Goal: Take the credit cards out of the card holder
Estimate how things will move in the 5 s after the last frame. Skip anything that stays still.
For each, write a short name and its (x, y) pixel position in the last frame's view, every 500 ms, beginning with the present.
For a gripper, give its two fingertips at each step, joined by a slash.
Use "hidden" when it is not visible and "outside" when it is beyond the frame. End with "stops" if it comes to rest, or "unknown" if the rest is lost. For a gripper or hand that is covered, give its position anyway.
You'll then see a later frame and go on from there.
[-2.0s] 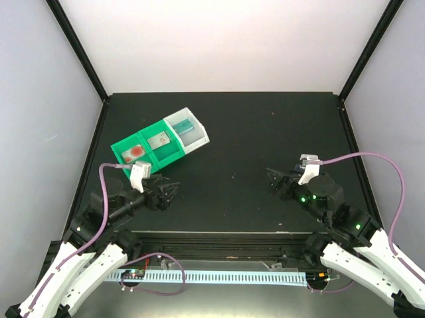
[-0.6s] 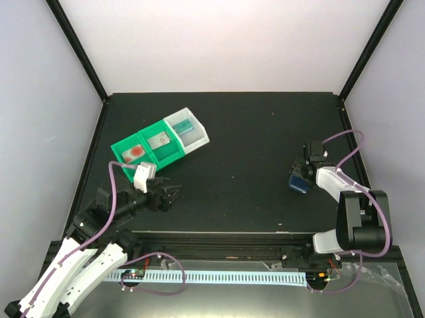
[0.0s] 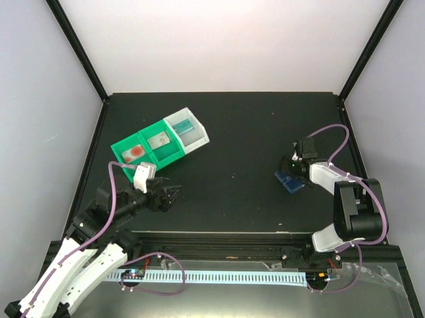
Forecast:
blue card holder: (291, 180) (284, 185) (282, 185) (261, 196) (241, 204) (238, 204) (230, 198) (217, 200) (213, 203) stops
robot's left gripper: (162, 180)/(181, 188) (166, 182)/(184, 190) (173, 186)/(191, 193) (177, 189)/(193, 194) (180, 193)/(194, 196) (183, 195)/(195, 197) (188, 196)/(198, 196) (203, 201)/(212, 202) (204, 202)/(213, 203) (204, 202)/(211, 204) (203, 202)/(206, 202)
robot's right gripper: (279, 166)/(291, 170) (272, 169)/(290, 174) (271, 170)/(290, 176) (249, 188)/(266, 190) (244, 205)/(254, 206) (244, 204)/(247, 204) (240, 195)/(240, 195) (223, 197)/(223, 197) (217, 201)/(217, 201) stops

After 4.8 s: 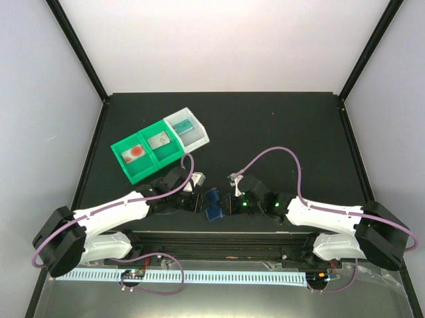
blue card holder: (213, 205) (215, 206) (216, 207) (217, 207) (218, 208) stops
robot's left gripper: (203, 202)/(209, 203) (201, 202)/(201, 202) (201, 205)/(201, 205) (205, 202)/(205, 202) (204, 202)/(205, 202) (194, 203)/(194, 203) stops
robot's right gripper: (218, 203)/(218, 203) (218, 202)/(218, 202) (221, 204)/(231, 203) (211, 207)/(226, 204) (223, 205)/(230, 204) (237, 209)/(242, 208) (226, 201)/(235, 199) (203, 213)/(218, 207) (207, 214)/(222, 207) (217, 210)/(225, 207) (231, 210)/(234, 210)

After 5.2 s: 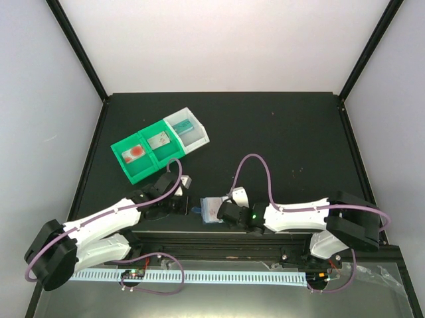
robot's left gripper: (193, 205)/(193, 205) (196, 201)/(201, 202) (202, 202)/(206, 202) (199, 203)/(202, 203) (198, 206)/(201, 206) (195, 207)/(200, 207) (193, 211)/(198, 211) (195, 210)/(196, 210) (195, 204)/(196, 204) (193, 204)/(194, 204) (189, 201)/(197, 201)
robot's right gripper: (234, 212)/(238, 211) (230, 207)/(236, 205) (213, 206)/(216, 205) (209, 211)/(217, 208) (212, 213)/(227, 207) (212, 213)/(228, 207) (217, 211)/(229, 206) (227, 210)/(237, 207) (234, 210)/(238, 208) stops

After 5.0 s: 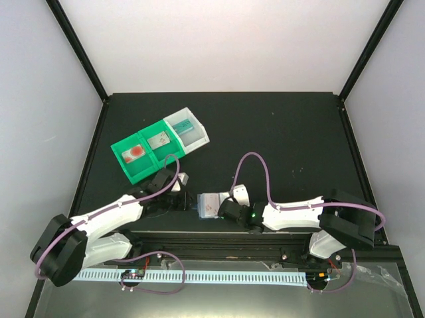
robot's left gripper: (188, 202)/(196, 202) (205, 195)/(209, 195) (215, 197)/(217, 197) (211, 195)/(213, 195) (205, 201)/(207, 200) (198, 202)/(202, 201) (199, 202)/(200, 202) (196, 203)/(199, 203) (199, 203)/(203, 202) stops
robot's right gripper: (237, 208)/(239, 207) (236, 208)/(239, 207) (221, 202)/(226, 200) (216, 202)/(221, 201) (220, 205)/(224, 204) (216, 204)/(219, 203) stops

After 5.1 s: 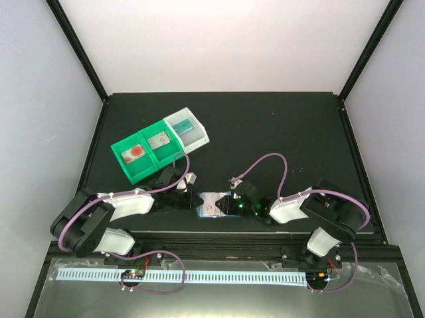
white card with red floral pattern: (212, 205) (217, 203) (225, 202) (230, 202) (224, 211) (219, 219) (216, 219) (216, 217) (216, 215) (211, 200) (187, 164)
robot's left gripper: (200, 202)/(202, 202) (201, 201)/(203, 201) (197, 200)/(204, 200) (200, 189)/(209, 192) (204, 194)/(207, 199) (206, 202)/(208, 207) (208, 207)/(208, 207) (208, 207)/(208, 209) (208, 208)/(208, 208) (205, 191)/(205, 191) (176, 159)/(176, 159)
robot's right gripper: (216, 203)/(219, 204) (223, 202)/(223, 202) (231, 201)/(231, 201) (235, 199)/(235, 199) (229, 215)/(229, 215) (225, 216)/(225, 216) (223, 216)/(223, 216) (222, 217)/(222, 217) (222, 216)/(222, 215) (224, 209)/(231, 198) (227, 206)/(236, 196)

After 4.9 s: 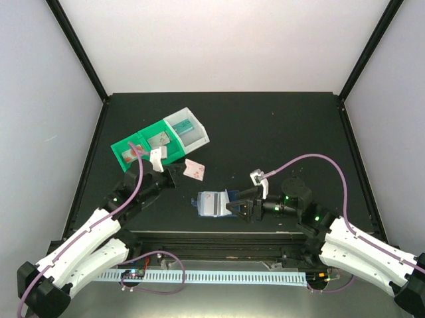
white card with red floral pattern: (194, 170) (160, 141) stops
robot's left gripper: (184, 165)/(184, 165) (152, 140)/(152, 140) (145, 133)/(145, 133) (150, 133)/(150, 133) (153, 132)/(155, 131) (150, 133)/(156, 129) (148, 138)/(167, 129) (170, 172)/(184, 167) (190, 191)/(201, 189) (194, 198)/(203, 195) (197, 195)/(205, 191)
robot's right gripper: (227, 206)/(235, 196) (227, 205)/(237, 196) (227, 203)/(238, 194) (224, 204)/(237, 195) (226, 199)/(241, 189) (230, 197)/(246, 187) (230, 195)/(248, 188) (228, 195)/(243, 191) (226, 200)/(231, 200) (215, 202)/(220, 202) (217, 204)/(221, 204)

